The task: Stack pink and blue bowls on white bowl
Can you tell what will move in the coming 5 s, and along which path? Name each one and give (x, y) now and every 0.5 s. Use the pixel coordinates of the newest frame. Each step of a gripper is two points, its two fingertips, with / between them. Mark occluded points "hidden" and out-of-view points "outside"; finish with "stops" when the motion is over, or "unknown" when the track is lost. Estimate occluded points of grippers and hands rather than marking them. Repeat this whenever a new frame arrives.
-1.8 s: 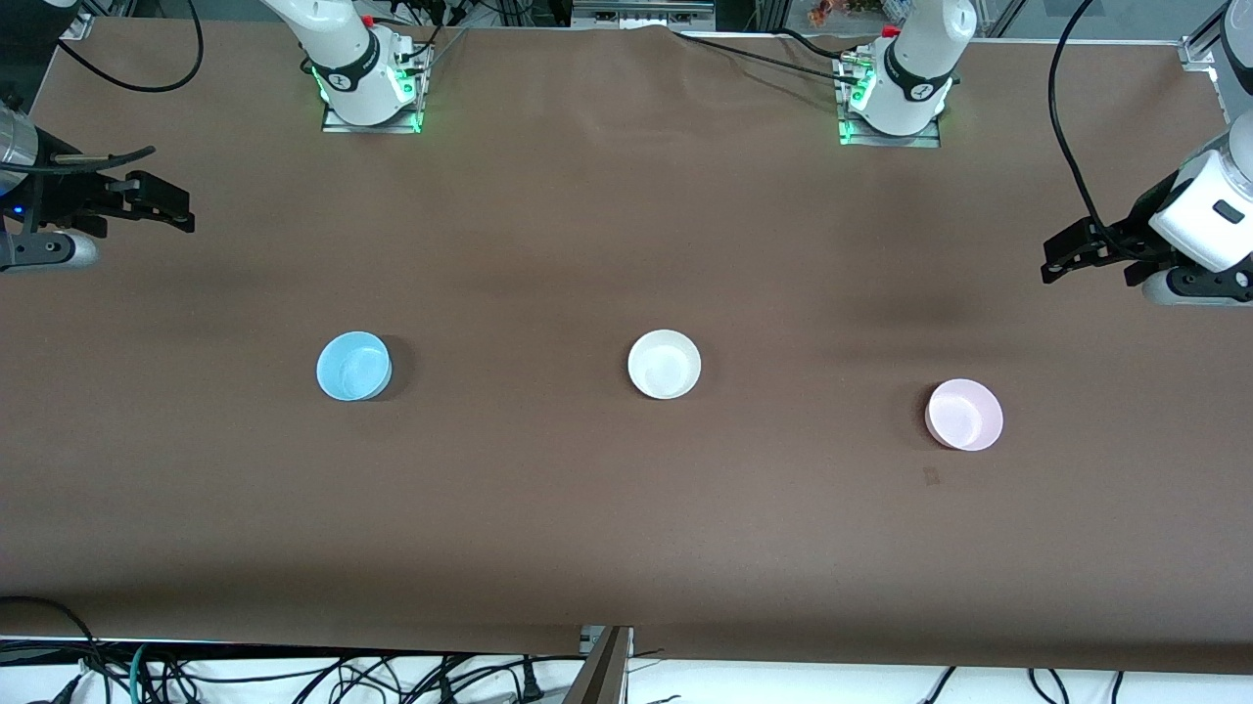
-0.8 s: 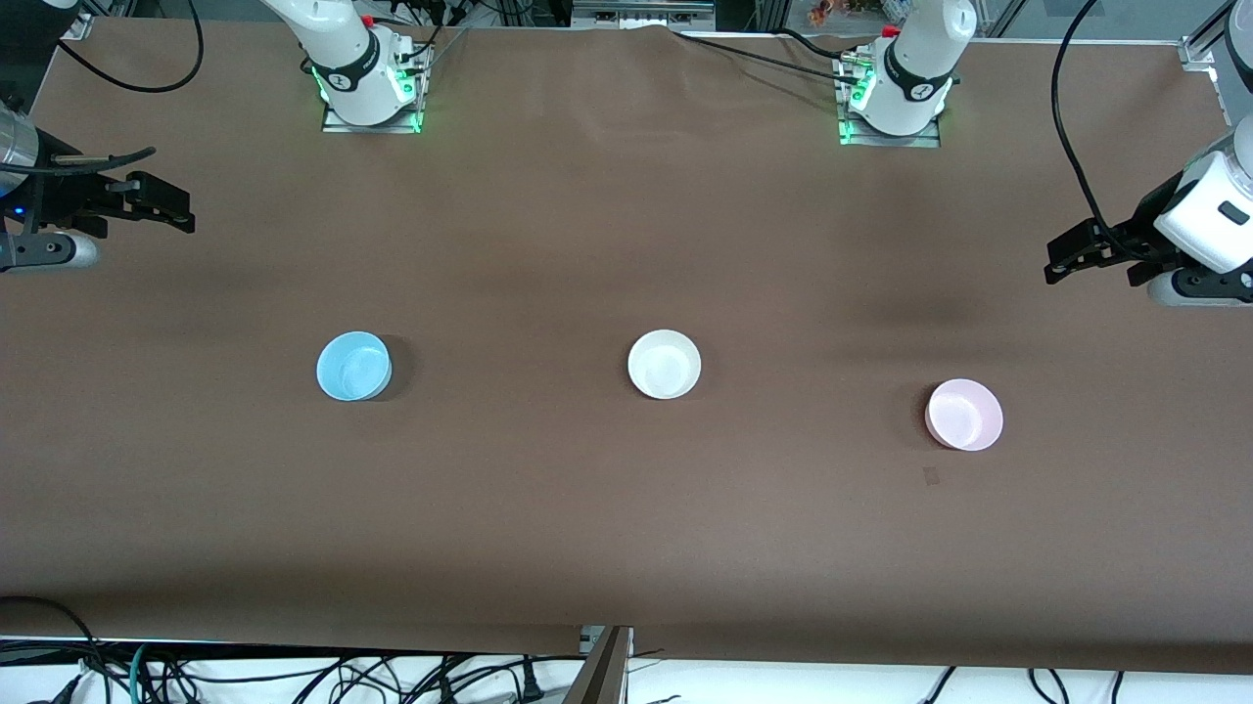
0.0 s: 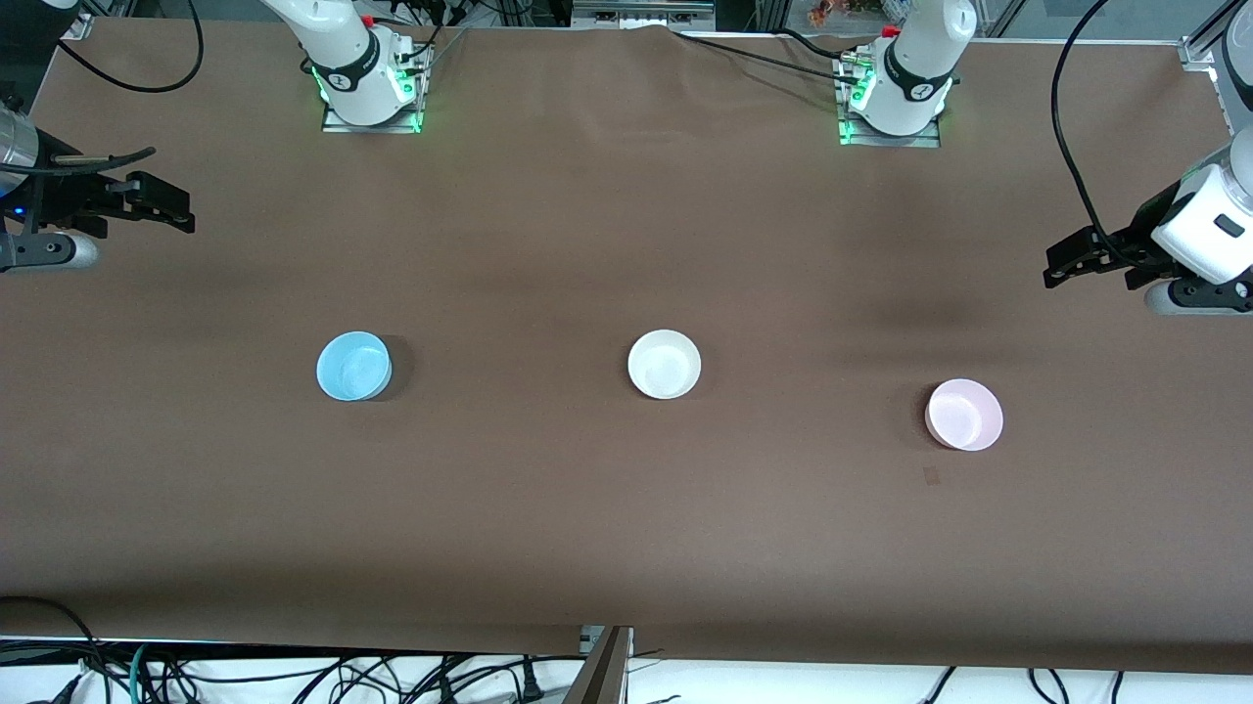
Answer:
pink bowl: (963, 415) (963, 415) (963, 415) (963, 415) (963, 415) (963, 415) (963, 415) (963, 415) (963, 412) (963, 407) (936, 392)
robot's left gripper: (1049, 280)/(1124, 280) (1048, 281)/(1124, 281) (1039, 274)/(1113, 275) (1017, 324)/(1086, 326) (1027, 390)/(1090, 405) (1011, 414)/(1066, 439) (992, 413)/(1044, 443) (974, 420)/(1021, 449) (981, 428)/(995, 438) (989, 433)/(991, 435) (978, 415)/(980, 416)
robot's right gripper: (107, 230)/(188, 226) (107, 231)/(188, 226) (108, 232)/(188, 227) (111, 260)/(191, 255) (171, 316)/(241, 312) (215, 337)/(277, 333) (240, 353)/(296, 351) (259, 363)/(311, 363) (271, 374)/(321, 374) (276, 377)/(326, 378) (283, 379)/(332, 380)

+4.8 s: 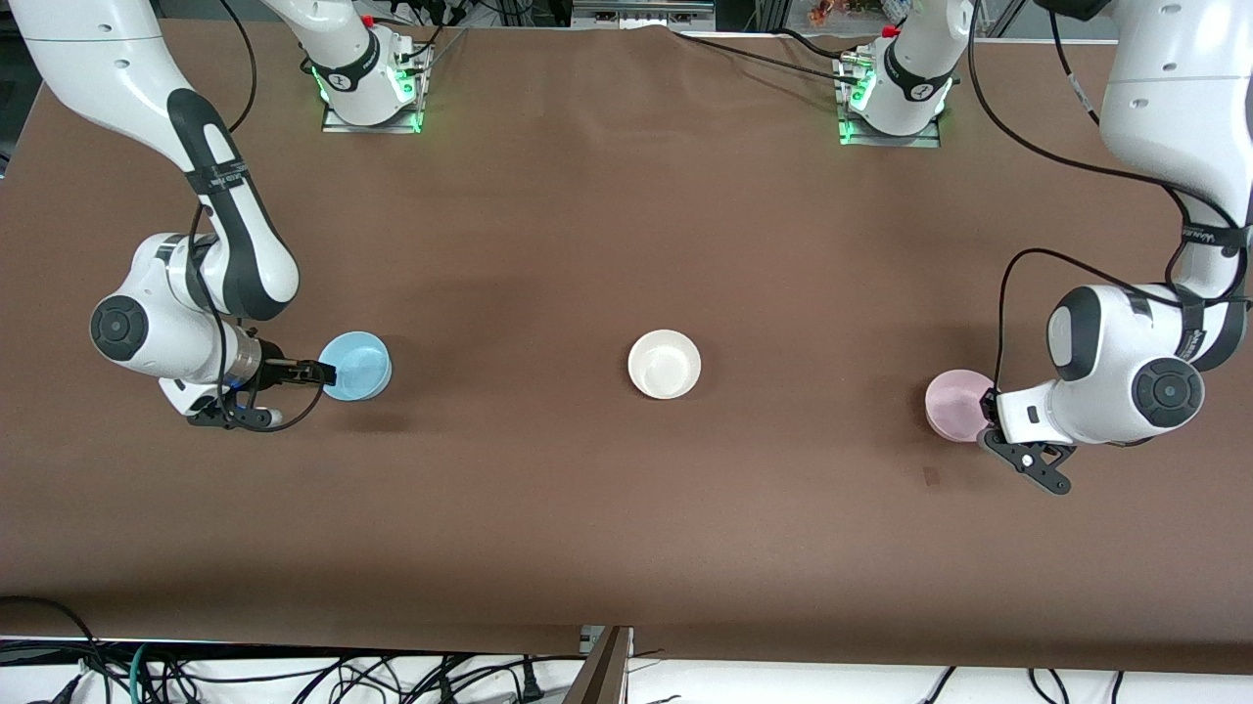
pink bowl: (963, 405) (890, 370) (746, 351) (695, 357) (663, 361) stops
blue bowl: (354, 366) (354, 366) (354, 366) (353, 368) (352, 372) (363, 375) (381, 372) (419, 362) (477, 351) (552, 349) (622, 351)
robot's left gripper: (992, 426)/(994, 427) (916, 397)/(918, 398) (776, 366)/(777, 367) (695, 367)/(697, 368) (694, 366)/(696, 367) (696, 367)/(698, 367) (688, 364)/(690, 365) (678, 368)/(706, 373) (723, 356)/(781, 366) (859, 349)/(933, 352) (940, 314)/(1026, 322)
robot's right gripper: (280, 379)/(329, 380) (286, 379)/(335, 379) (290, 376)/(336, 375) (314, 371)/(322, 371) (317, 371)/(318, 371) (315, 382)/(316, 382) (341, 380)/(342, 380) (375, 373)/(376, 373) (439, 355)/(440, 355) (518, 347)/(519, 347) (592, 344)/(593, 344)

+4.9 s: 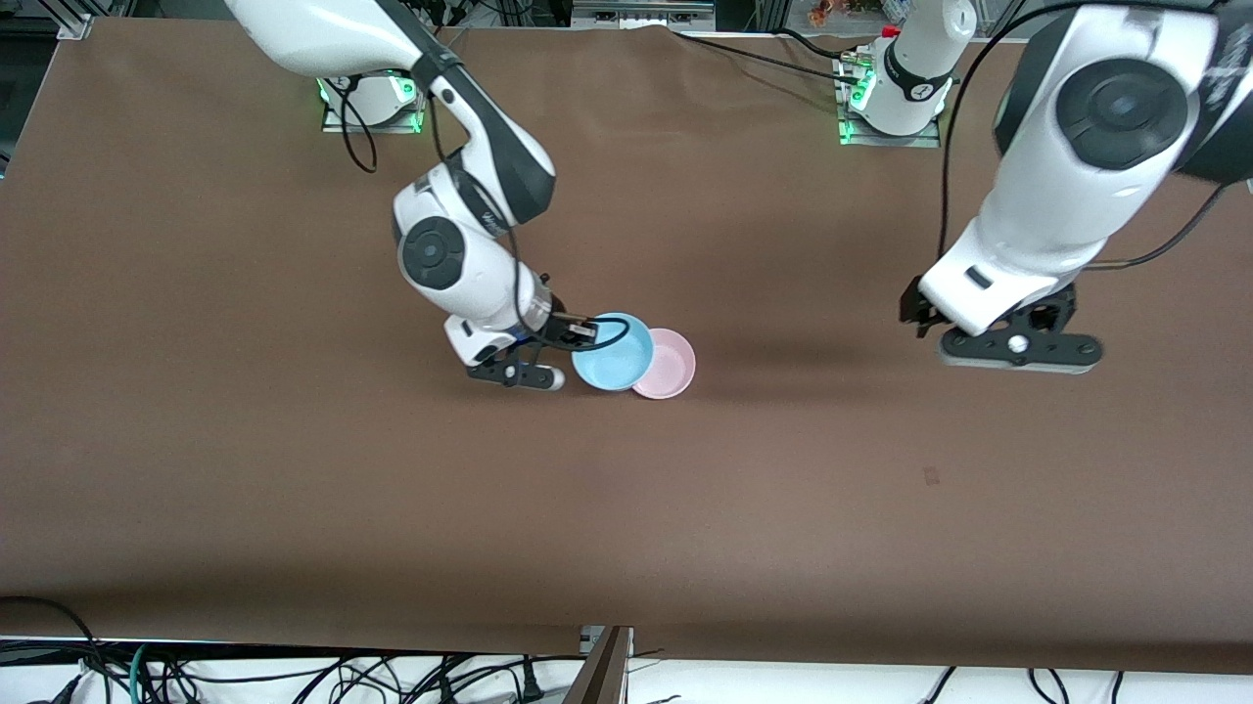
blue bowl: (613, 352) (653, 346) (655, 347) (658, 349) (658, 353) stops
robot's left gripper: (924, 328)/(1008, 333) (1053, 280)/(1144, 296) (1073, 239)/(1166, 251) (1078, 249)/(1163, 259) (1067, 264)/(1150, 274) (1066, 266)/(1146, 272) (1075, 254)/(1157, 257) (1085, 242)/(1167, 244) (1065, 241)/(1146, 246) stops
robot's right gripper: (578, 346)/(579, 346) (619, 339)/(620, 339) (620, 339)/(621, 339) (624, 343)/(625, 343) (624, 345)/(625, 345) (623, 348)/(625, 348) (608, 351)/(644, 357) (534, 364)/(590, 369) (402, 368)/(463, 358) (259, 348)/(327, 338) (136, 279)/(220, 276)

